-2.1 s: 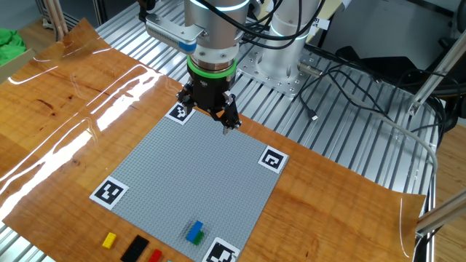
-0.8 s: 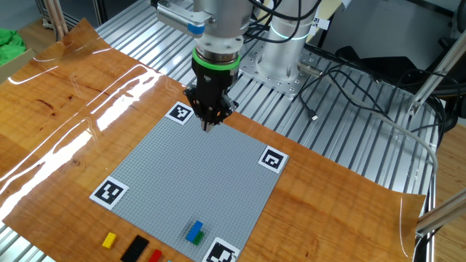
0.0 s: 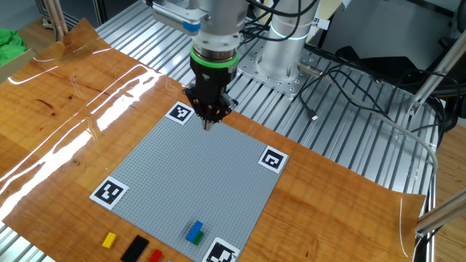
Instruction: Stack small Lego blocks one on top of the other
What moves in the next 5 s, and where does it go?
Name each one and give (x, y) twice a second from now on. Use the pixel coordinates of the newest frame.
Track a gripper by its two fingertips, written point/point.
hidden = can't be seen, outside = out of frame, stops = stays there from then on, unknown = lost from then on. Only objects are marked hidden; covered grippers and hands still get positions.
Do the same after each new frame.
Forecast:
gripper: (207, 128)/(207, 128) (207, 128)/(207, 128) (203, 140)/(203, 140) (191, 168)/(191, 168) (183, 189)/(183, 189) (183, 190)/(183, 190) (183, 190)/(183, 190) (183, 190)/(183, 190) (184, 187)/(184, 187) (182, 197)/(182, 197) (173, 226)/(166, 222)

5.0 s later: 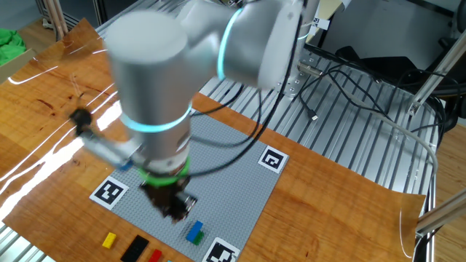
red Lego brick: (154, 258) (154, 258) (154, 258) (154, 258) (154, 258) (154, 258) (154, 258) hidden hidden (181, 236) (185, 233)
gripper: (181, 208)/(175, 204) (171, 229)/(164, 225) (163, 246)/(156, 242) (161, 255)/(154, 251) (160, 258)/(153, 254) (159, 261)/(152, 257) (159, 261)/(152, 257) (160, 260)/(155, 257) (164, 260)/(159, 258) (180, 241)/(175, 238) (192, 232)/(187, 229)

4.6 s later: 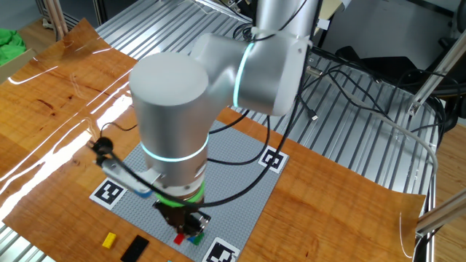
red Lego brick: (181, 236) (186, 233) (192, 230) (195, 228) (194, 229) stops
gripper: (188, 234)/(184, 231) (198, 228)/(193, 225) (201, 227)/(197, 224) (201, 229)/(196, 226) stops

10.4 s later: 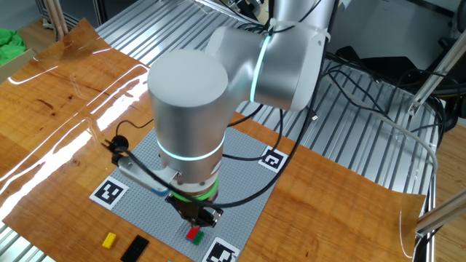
gripper: (196, 225)/(196, 225) (196, 224)/(196, 224) (194, 223)/(194, 223) (189, 223)/(188, 222) (174, 225)/(166, 223) (150, 231)/(142, 228) (136, 232)/(127, 230) (132, 239)/(115, 234) (122, 239)/(106, 234) stops

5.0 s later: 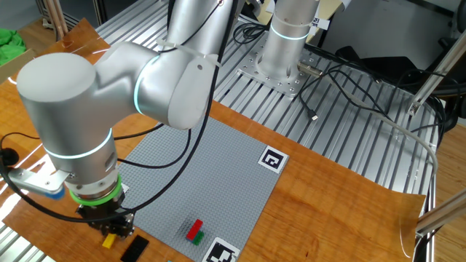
yellow Lego brick: (109, 240) (110, 241) (112, 241) (116, 238) (132, 234) (159, 231) (183, 230) (194, 226) stops
gripper: (123, 238)/(108, 233) (119, 238)/(112, 235) (118, 237)/(113, 236) (122, 235)/(117, 233) (142, 229)/(136, 227) (167, 225)/(161, 224) (188, 226)/(183, 224) (201, 222)/(196, 220) (202, 223)/(197, 221) (202, 223)/(197, 220) (191, 222)/(186, 220)

